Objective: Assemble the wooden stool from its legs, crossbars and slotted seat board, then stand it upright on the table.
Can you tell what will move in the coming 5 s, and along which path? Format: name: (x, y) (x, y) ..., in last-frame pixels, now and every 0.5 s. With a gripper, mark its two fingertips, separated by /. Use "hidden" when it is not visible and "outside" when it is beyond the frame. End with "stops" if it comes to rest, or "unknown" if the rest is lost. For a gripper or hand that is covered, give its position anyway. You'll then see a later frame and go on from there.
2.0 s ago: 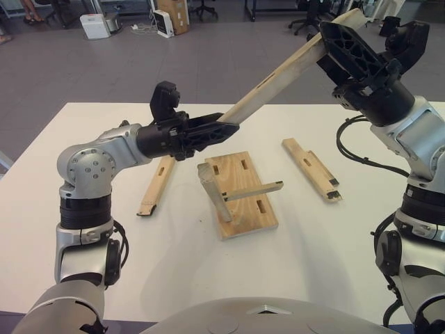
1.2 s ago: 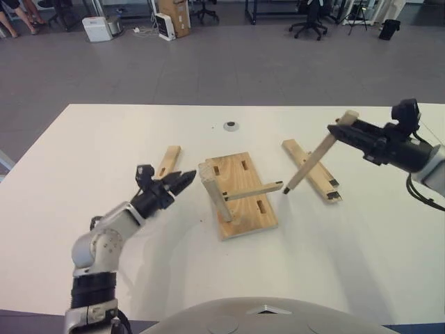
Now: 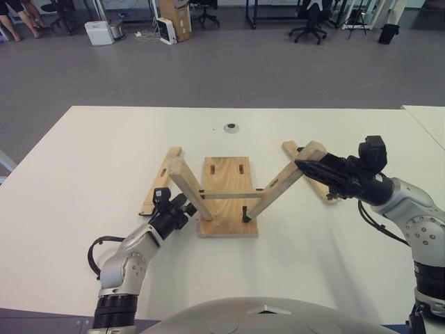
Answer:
slotted wooden seat board: (228, 196) (230, 187) (229, 184) (228, 179) (227, 177) (227, 185) (227, 187) (227, 187) (227, 186) (227, 184) (226, 182)
wooden stool leg: (191, 189) (198, 180) (201, 177) (206, 171) (206, 169) (191, 170) (188, 170) (188, 170) (188, 169) (187, 166) (187, 164)
short wooden crossbar: (232, 194) (235, 181) (238, 176) (240, 168) (239, 165) (229, 177) (226, 180) (226, 180) (226, 179) (225, 176) (224, 173)
wooden stool leg: (286, 181) (284, 168) (284, 170) (289, 182) (301, 161) (294, 177) (289, 181) (286, 180) (281, 178) (274, 175) (266, 172)
left gripper: (186, 194)/(200, 202) (191, 190)/(205, 194) (191, 189)/(207, 192) (191, 188)/(208, 190) (184, 184)/(203, 189) (182, 182)/(200, 190) (181, 182)/(199, 191) (181, 182)/(199, 191) (181, 181)/(198, 190) (180, 180)/(198, 188) (178, 178)/(196, 187)
right gripper: (294, 161)/(298, 149) (292, 152)/(293, 138) (292, 156)/(293, 141) (304, 172)/(303, 157) (313, 154)/(315, 140) (305, 169)/(305, 153) (301, 173)/(300, 157) (298, 172)/(299, 156) (292, 171)/(293, 154) (279, 169)/(282, 151) (266, 167)/(270, 148)

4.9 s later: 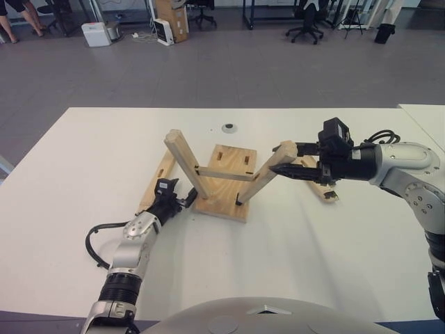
slotted wooden seat board: (227, 182) (222, 180) (221, 179) (232, 179) (242, 180) (249, 179) (248, 178) (249, 176) (251, 174) (254, 174) (255, 177)
wooden stool leg: (187, 164) (185, 161) (183, 161) (198, 164) (213, 168) (233, 171) (232, 170) (233, 166) (237, 164) (245, 164) (246, 168)
short wooden crossbar: (225, 174) (222, 170) (220, 170) (235, 171) (250, 173) (266, 168) (264, 167) (265, 164) (268, 163) (273, 164) (274, 167)
wooden stool leg: (268, 173) (257, 168) (255, 169) (271, 168) (287, 166) (301, 157) (299, 157) (299, 153) (301, 151) (306, 151) (306, 153)
left gripper: (179, 179)/(197, 187) (177, 177)/(195, 185) (175, 177)/(193, 185) (187, 179)/(205, 186) (197, 182)/(216, 188) (200, 184)/(221, 189) (205, 177)/(226, 182) (227, 156)/(248, 160) (244, 144)/(266, 150) (254, 149)/(277, 158) (258, 135)/(283, 150)
right gripper: (268, 168)/(273, 149) (254, 162)/(257, 145) (252, 164)/(255, 145) (267, 143)/(280, 128) (281, 126)/(302, 110) (287, 102)/(317, 80) (259, 149)/(272, 127) (283, 122)/(299, 116) (297, 109)/(314, 112) (294, 116)/(313, 119) (294, 111)/(313, 112)

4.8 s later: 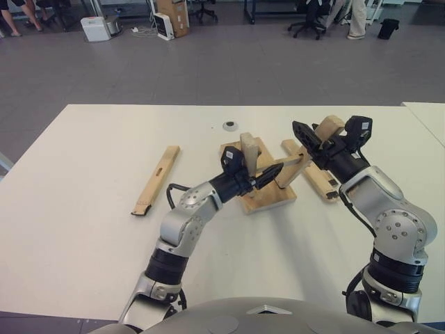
slotted wooden seat board: (257, 175) (253, 180) (253, 180) (253, 180) (252, 178) (262, 178) (261, 179) (258, 188) (247, 215) (250, 213) (255, 207)
wooden stool leg: (250, 164) (243, 173) (244, 173) (246, 173) (250, 175) (290, 177) (293, 176) (313, 170) (311, 167) (295, 155) (278, 138)
short wooden crossbar: (277, 164) (271, 170) (271, 173) (273, 170) (278, 170) (304, 158) (302, 157) (299, 154) (279, 159) (265, 154) (249, 145)
wooden stool leg: (309, 152) (303, 154) (305, 156) (302, 157) (310, 151) (319, 140) (316, 139) (296, 132) (256, 139) (239, 142) (220, 142)
left gripper: (260, 152)/(284, 164) (256, 115)/(283, 133) (254, 96)/(286, 114) (253, 93)/(284, 109) (205, 109)/(227, 123) (208, 126)/(225, 141) (198, 147)/(210, 163) (212, 172)/(218, 197) (215, 194)/(217, 224) (209, 182)/(214, 208) (221, 189)/(226, 215)
right gripper: (293, 121)/(312, 124) (295, 98)/(314, 98) (298, 89)/(318, 86) (288, 95)/(307, 90) (309, 87)/(329, 77) (320, 135)/(345, 120) (319, 193)/(336, 182) (303, 195)/(315, 179) (299, 202)/(311, 185) (291, 214)/(303, 197) (278, 202)/(291, 187)

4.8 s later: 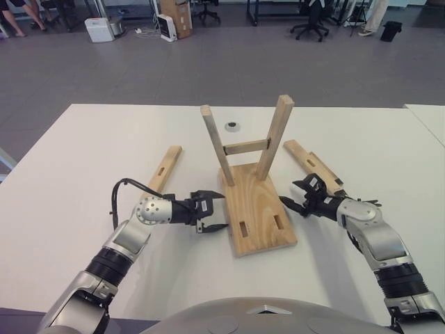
slotted wooden seat board: (258, 209) (250, 204) (259, 205) stops
wooden stool leg: (275, 137) (282, 138) (288, 137) stops
short wooden crossbar: (247, 147) (252, 143) (258, 144) stops
wooden stool leg: (218, 145) (223, 138) (229, 139) stops
wooden stool leg: (315, 169) (315, 169) (315, 169) (315, 169) (313, 171) (309, 172) (306, 173) (302, 174) stops
short wooden crossbar: (326, 168) (326, 168) (325, 168) (325, 168) (324, 168) (317, 169) (318, 169) (318, 169) (323, 77) (292, 26) (245, 40)
left gripper: (225, 197)/(229, 225) (215, 177)/(223, 201) (220, 176)/(229, 200) (195, 170)/(206, 192) (189, 169)/(201, 190) (188, 167)/(201, 186) (188, 159)/(203, 173) (188, 151)/(206, 159) (189, 59)/(205, 62) (206, 0)/(223, 0) (229, 1)/(246, 0)
right gripper: (279, 196)/(292, 182) (277, 210)/(289, 194) (326, 171)/(343, 161) (320, 169)/(339, 160) (326, 172)/(344, 163) (318, 173)/(337, 165) (318, 174)/(333, 168) (317, 176)/(330, 171) (319, 89)/(336, 81) (292, 46)/(310, 31) (254, 66)/(269, 48)

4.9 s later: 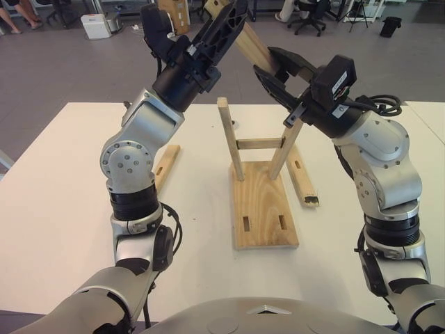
wooden stool leg: (156, 181) (156, 181) (156, 181) (156, 181) (157, 181) (157, 181) (158, 182) (157, 184) (157, 185) (163, 186) (172, 187)
short wooden crossbar: (245, 40) (245, 40) (230, 40) (140, 135) (145, 143) (150, 151) (152, 156) (152, 158) (152, 160) (159, 161) (166, 162)
left gripper: (229, 0)/(248, 0) (228, 6)/(241, 1) (211, 6)/(222, 3) (127, 120)/(137, 118) (134, 128)/(143, 126) (140, 136)/(150, 135) (143, 141)/(153, 140) (143, 144)/(153, 143) (144, 147)/(153, 146) (151, 149)/(161, 147) (162, 168)/(174, 167)
right gripper: (254, 65)/(268, 47) (254, 67)/(269, 49) (268, 58)/(291, 36) (391, 112)/(419, 117) (381, 115)/(408, 119) (370, 118)/(397, 121) (364, 120)/(391, 122) (361, 120)/(387, 123) (357, 121)/(384, 123) (351, 122)/(378, 124) (348, 125)/(374, 126)

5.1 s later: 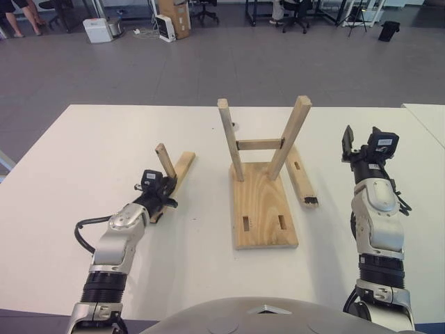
wooden stool leg: (173, 187) (173, 188) (171, 188) (171, 182) (187, 136) (253, 50) (275, 85) (298, 120) (313, 154) (315, 178) (314, 183)
short wooden crossbar: (166, 162) (170, 164) (166, 164) (165, 158) (174, 109) (215, 13) (229, 60) (243, 107) (258, 152) (268, 180) (268, 186)
left gripper: (164, 177)/(177, 177) (164, 177)/(186, 186) (156, 185)/(177, 195) (154, 186)/(172, 194) (166, 148)/(183, 155) (209, 77)/(224, 87) (201, 109)/(213, 118) (193, 141)/(201, 148) (189, 169)/(196, 176) (191, 182)/(199, 191) (191, 184)/(198, 192)
right gripper: (348, 125)/(374, 127) (343, 129)/(369, 131) (346, 136)/(371, 138) (347, 134)/(372, 137) (352, 101)/(369, 110) (350, 11)/(335, 32) (337, 51)/(326, 60) (323, 91)/(318, 88) (314, 133)/(313, 121) (312, 165)/(311, 149) (311, 172)/(309, 155)

